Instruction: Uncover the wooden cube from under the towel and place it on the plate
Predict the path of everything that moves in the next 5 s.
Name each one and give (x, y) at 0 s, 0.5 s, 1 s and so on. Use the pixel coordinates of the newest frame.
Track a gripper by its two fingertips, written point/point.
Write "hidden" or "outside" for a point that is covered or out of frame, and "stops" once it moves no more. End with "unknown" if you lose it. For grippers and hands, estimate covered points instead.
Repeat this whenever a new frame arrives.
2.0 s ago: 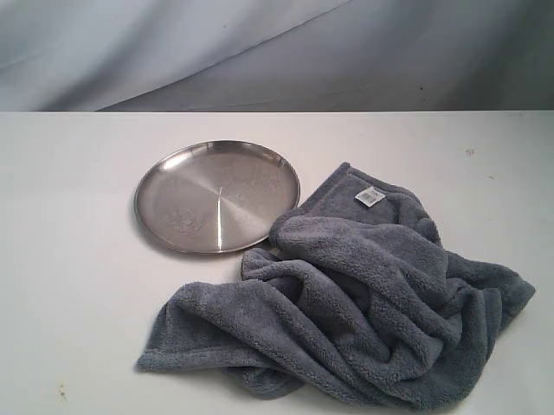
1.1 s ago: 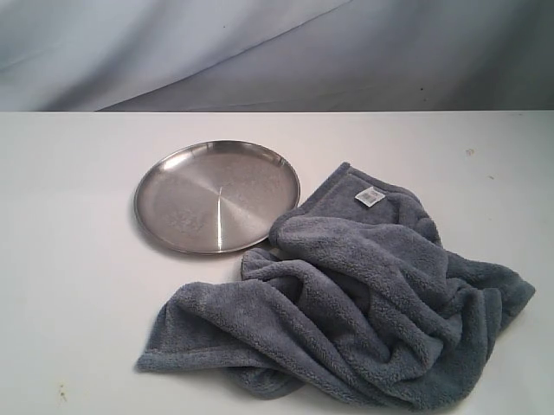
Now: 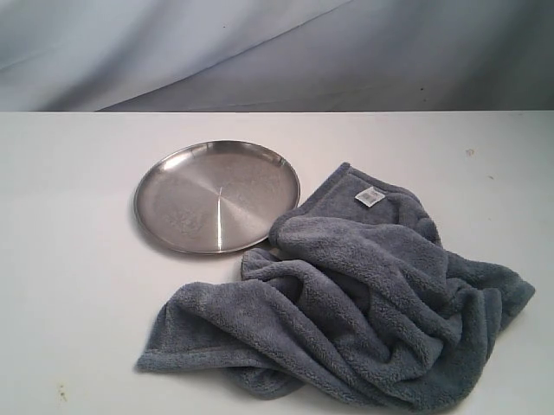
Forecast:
robot's right gripper: outside outside outside (479, 213)/(479, 213) (391, 185)/(391, 185) (300, 253)/(300, 253) (425, 345)/(425, 345) (523, 250)/(523, 250) (398, 165)/(398, 165) (264, 251)/(264, 251) (357, 352)/(357, 352)

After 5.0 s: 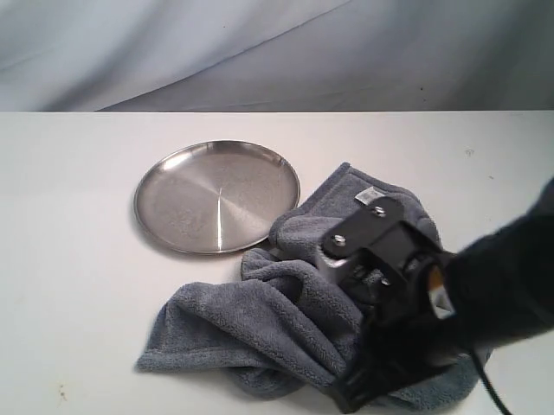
grey towel: (346, 298) (346, 298) (346, 298) (346, 298) (346, 298) (346, 298) (346, 298) (346, 298) (346, 298) (344, 288) (340, 274)
robot's right gripper: (357, 352)/(357, 352) (493, 257)/(493, 257) (394, 179)/(394, 179) (270, 255)/(270, 255) (347, 372)/(347, 372) (469, 295)/(469, 295) (460, 203)/(460, 203) (358, 235)/(358, 235) (358, 255)/(405, 227) (360, 289)/(405, 257) (373, 268)/(377, 266)

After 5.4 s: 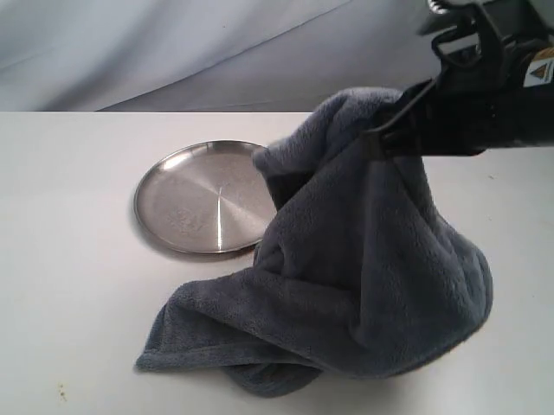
grey towel: (338, 264) (329, 225) (333, 252) (328, 264) (327, 268) (327, 268) (322, 266) (315, 253) (339, 225) (357, 225) (369, 225)
wooden cube: hidden (383, 291) (383, 291) (383, 291) (383, 291) (383, 291) (372, 293) (367, 294) stops
robot's right gripper: (380, 122)/(384, 121) (368, 50)/(373, 48) (410, 116)/(414, 115) (379, 177)/(422, 173) (340, 189)/(391, 170) (336, 285)/(374, 245) (338, 289)/(353, 272) (326, 229)/(327, 229) (402, 73)/(404, 72) (421, 138)/(422, 138) (386, 163)/(435, 147)

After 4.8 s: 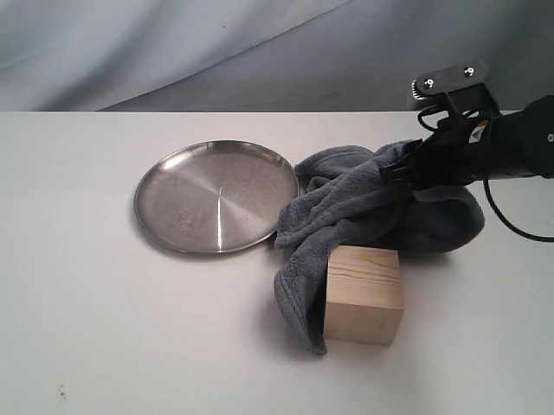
wooden cube: (364, 295) (364, 295) (364, 295) (364, 295) (364, 295) (364, 295) (364, 295) (360, 298) (356, 303) (352, 307) (336, 290)
robot's right gripper: (399, 169)/(432, 159) (367, 207)/(411, 175) (363, 259)/(405, 213) (355, 269)/(386, 210) (351, 286)/(372, 221) (349, 295)/(372, 220) (361, 314)/(375, 236) (344, 329)/(366, 256) (342, 331)/(368, 260) (348, 328)/(367, 271) (345, 333)/(366, 277)

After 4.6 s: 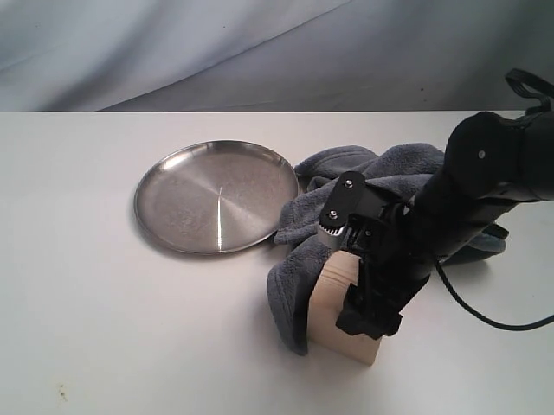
wooden cube: (351, 308) (332, 285) (312, 263) (306, 226) (277, 176) (238, 156) (224, 167) (231, 188) stops
robot's right gripper: (345, 327)/(365, 272) (346, 329)/(367, 272) (320, 270)/(350, 214) (304, 274)/(333, 216) (279, 199)/(319, 160) (223, 152)/(264, 128) (199, 165)/(243, 144) (208, 187)/(252, 168) (205, 184)/(250, 164) (201, 152)/(248, 133) (234, 113)/(244, 105)

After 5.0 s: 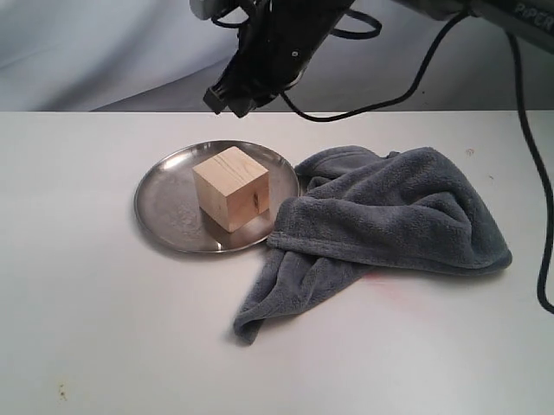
robot's right gripper: (234, 113)/(244, 105) (233, 70)/(233, 70) outside outside outside outside outside outside outside outside outside

